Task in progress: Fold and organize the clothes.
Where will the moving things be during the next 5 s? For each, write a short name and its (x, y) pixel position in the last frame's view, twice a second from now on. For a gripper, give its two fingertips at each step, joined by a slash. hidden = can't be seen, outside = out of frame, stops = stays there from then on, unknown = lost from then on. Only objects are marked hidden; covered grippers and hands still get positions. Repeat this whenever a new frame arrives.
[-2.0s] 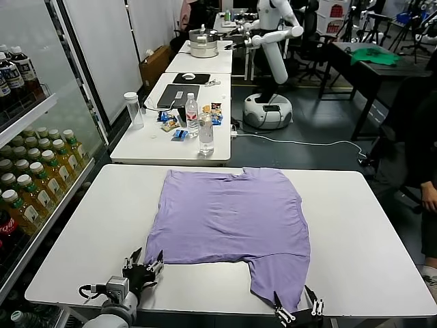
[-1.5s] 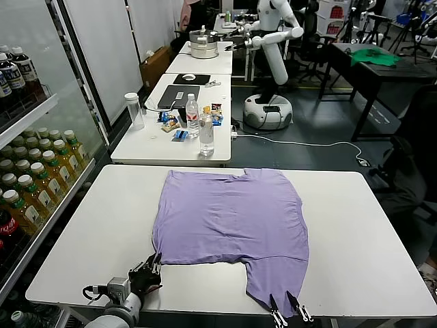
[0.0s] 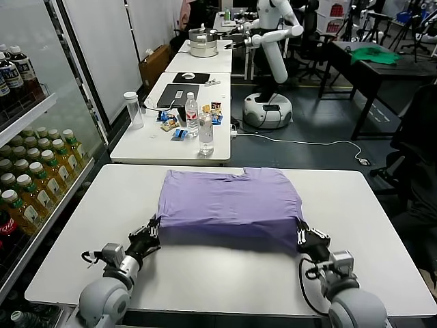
purple T-shirt: (231, 206) (230, 203) (229, 200) (228, 198) (228, 198) (228, 198) (229, 199) (230, 201) (235, 214) (239, 233) (238, 247)
robot's left gripper: (158, 217)/(160, 217) (160, 209)/(161, 209) (162, 206)/(163, 206) (163, 200)/(165, 200) (154, 200)/(166, 201) (150, 211)/(174, 212) (157, 214)/(168, 214) (163, 216)/(165, 216) (164, 229)/(166, 229) (162, 261)/(164, 261) (143, 250)/(160, 251)
robot's right gripper: (295, 214)/(293, 214) (288, 198)/(286, 198) (284, 184)/(282, 185) (283, 186)/(277, 189) (298, 198)/(279, 206) (315, 221)/(289, 225) (300, 226)/(287, 227) (297, 228)/(295, 228) (313, 245)/(311, 245) (332, 264)/(327, 265) (344, 237)/(320, 241)

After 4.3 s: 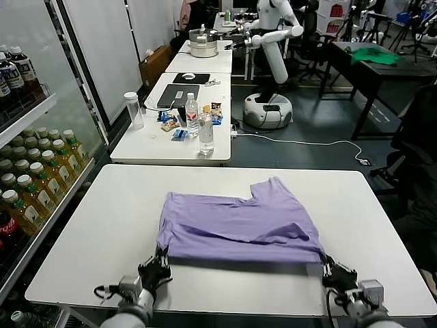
purple T-shirt: (240, 228) (238, 241) (238, 247) (238, 247) (238, 247) (238, 247) (239, 247) (240, 246) (240, 248) (240, 257) (239, 261)
robot's left gripper: (165, 250)/(167, 250) (151, 260)/(160, 261) (138, 232)/(164, 234) (147, 207)/(172, 208) (155, 207)/(178, 209) (163, 211)/(176, 212) (170, 213)/(172, 213) (170, 210)/(172, 210) (169, 218)/(171, 218) (168, 239)/(169, 239) (164, 245)/(168, 245)
robot's right gripper: (326, 260)/(323, 261) (343, 252)/(326, 255) (335, 215)/(306, 219) (311, 190)/(287, 193) (294, 193)/(272, 195) (284, 198)/(273, 198) (279, 195)/(277, 195) (291, 189)/(289, 190) (308, 204)/(305, 204) (314, 227)/(312, 227) (313, 237)/(310, 238)

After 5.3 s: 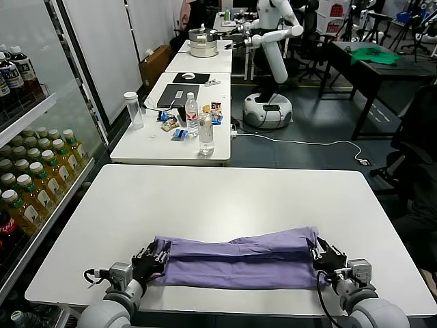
purple T-shirt: (239, 262) (239, 262) (240, 262) (216, 255) (194, 248) (208, 250) (220, 250) (223, 253) stops
robot's left gripper: (156, 242)/(169, 244) (148, 248)/(175, 250) (160, 256)/(171, 255) (146, 240)/(148, 240) (123, 217)/(125, 217) (174, 213)/(175, 212) (218, 220)/(220, 219) (235, 230)/(245, 227) (187, 229)/(209, 227) (178, 238)/(203, 240) (179, 246)/(201, 247)
robot's right gripper: (318, 240)/(305, 241) (327, 240)/(299, 244) (328, 237)/(300, 241) (331, 231)/(303, 234) (332, 227)/(304, 231) (333, 225)/(305, 230) (333, 225)/(305, 229) (330, 224)/(303, 227) stops

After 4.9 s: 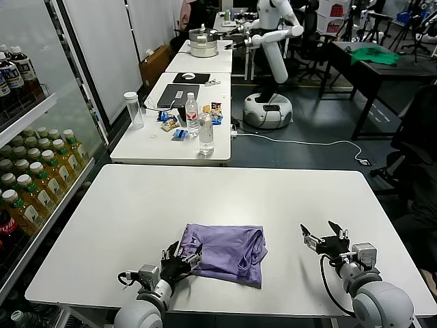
purple T-shirt: (223, 253) (229, 252) (211, 243) (121, 202) (149, 217) (169, 219) (190, 222) (202, 223) (202, 223) (214, 218) (242, 208)
robot's left gripper: (177, 244)/(201, 247) (191, 242)/(200, 241) (180, 229)/(181, 228) (110, 187)/(112, 186) (164, 203)/(165, 203) (222, 219)/(224, 220) (221, 208)/(238, 216) (148, 203)/(176, 206) (123, 210)/(152, 210) (121, 214)/(150, 213) (125, 215)/(154, 215)
robot's right gripper: (328, 223)/(301, 227) (330, 224)/(302, 227) (331, 223)/(303, 227) (328, 222)/(300, 226) (329, 224)/(300, 227) (330, 220)/(302, 223) (315, 216)/(287, 220) (259, 219)/(235, 222) (241, 215)/(225, 216) (244, 209)/(240, 209) (278, 191)/(274, 191)

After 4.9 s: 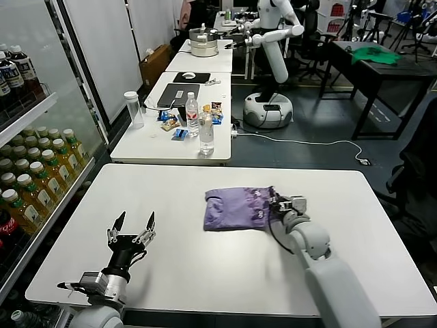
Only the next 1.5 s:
purple T-shirt: (240, 208) (251, 208) stops
robot's left gripper: (124, 215)/(153, 214) (130, 217)/(159, 218) (131, 218)/(161, 220) (138, 218)/(167, 222)
robot's right gripper: (271, 194)/(269, 194) (302, 187)/(286, 189) (325, 208)/(295, 212) (332, 215)/(301, 219)

